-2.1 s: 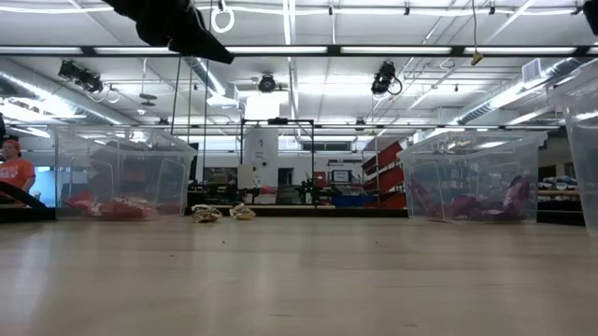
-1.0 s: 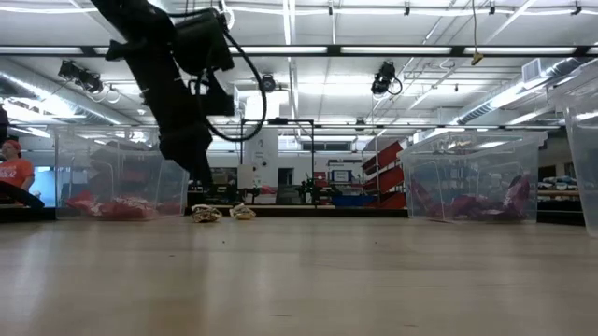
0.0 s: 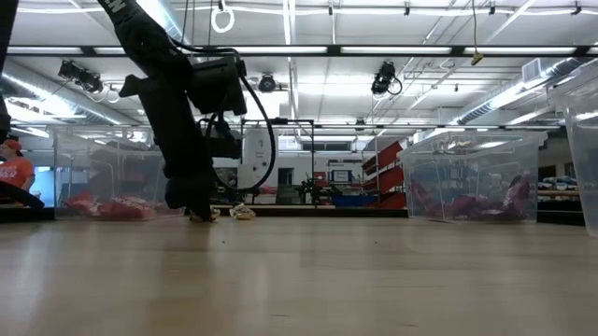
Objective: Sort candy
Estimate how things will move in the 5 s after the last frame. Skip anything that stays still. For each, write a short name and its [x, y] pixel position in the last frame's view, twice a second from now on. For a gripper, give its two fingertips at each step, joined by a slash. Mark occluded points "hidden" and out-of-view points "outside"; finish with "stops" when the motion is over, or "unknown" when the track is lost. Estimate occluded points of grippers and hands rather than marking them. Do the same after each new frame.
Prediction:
gold wrapped candy: [207, 213] [208, 213] [208, 213] [208, 213] [208, 214] [213, 214] [219, 215] stops
robot's left gripper: [206, 206]/[208, 218] [236, 199]/[237, 207] [233, 173]/[237, 182] [213, 189]/[216, 197] [205, 197]/[207, 205] [202, 215]/[203, 221] [192, 200]/[187, 205] [186, 189]/[171, 192] [206, 186]/[199, 194] [207, 199]/[203, 208] [197, 211]/[193, 220]

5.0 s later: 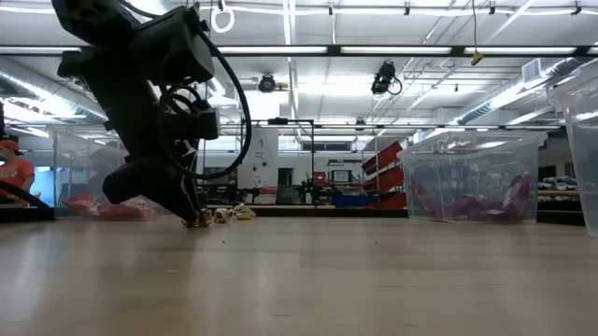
gold wrapped candy: [197, 218] [211, 201] [234, 172] hidden hidden hidden hidden hidden hidden hidden hidden
robot's left gripper: [197, 211]/[193, 220] [195, 216]/[195, 217] [224, 175]/[224, 175] outside outside outside outside outside outside outside outside

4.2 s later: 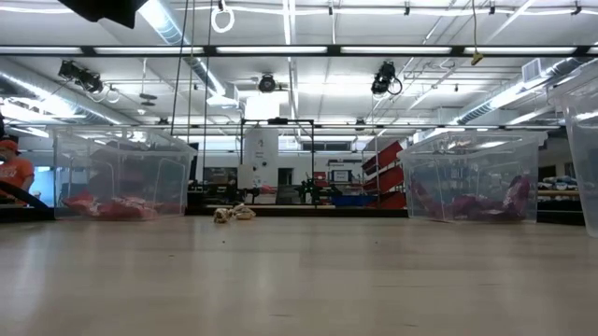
robot's left gripper: outside outside outside [255, 38]/[249, 37] [252, 45]/[246, 45] [252, 45]/[246, 45] [252, 45]/[246, 45] [252, 46]/[245, 45] [249, 52]/[242, 52] [247, 64]/[243, 64] [225, 104]/[222, 104]

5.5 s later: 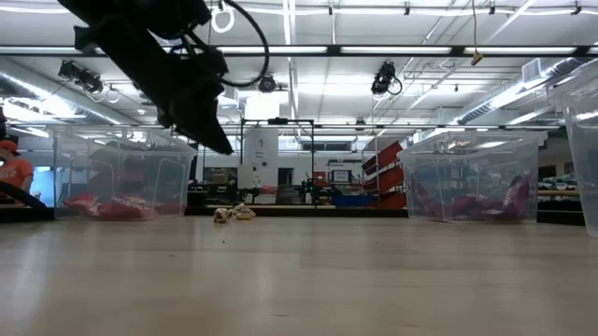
gold wrapped candy: [221, 216] [221, 216] [221, 216] [221, 216] [221, 216] [221, 216] [227, 213] [234, 213] stops
robot's left gripper: [225, 150]/[231, 151] [226, 182]/[233, 186] [219, 195]/[227, 200] [213, 201]/[221, 205] [214, 204]/[218, 206] [234, 195]/[235, 195] [216, 208]/[217, 209] [216, 225]/[217, 226] [248, 199]/[249, 200] [235, 194]/[234, 201] [250, 198]/[238, 207]

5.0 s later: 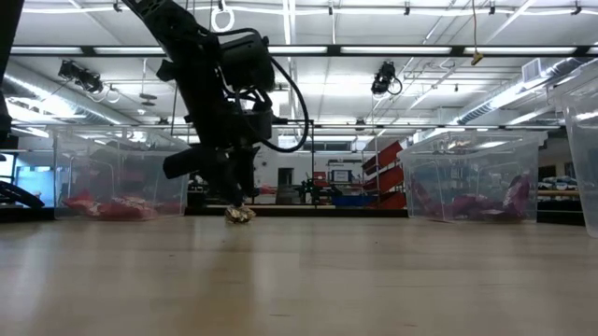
gold wrapped candy: [237, 215] [237, 215] [237, 216] [233, 216] [233, 203] [266, 137] [292, 32] hidden hidden hidden hidden
robot's left gripper: [250, 198]/[238, 207] [256, 199]/[244, 207] [254, 217]/[243, 224] [250, 221]/[244, 225] [246, 224]/[246, 224] [281, 153]/[281, 153] outside outside outside outside outside

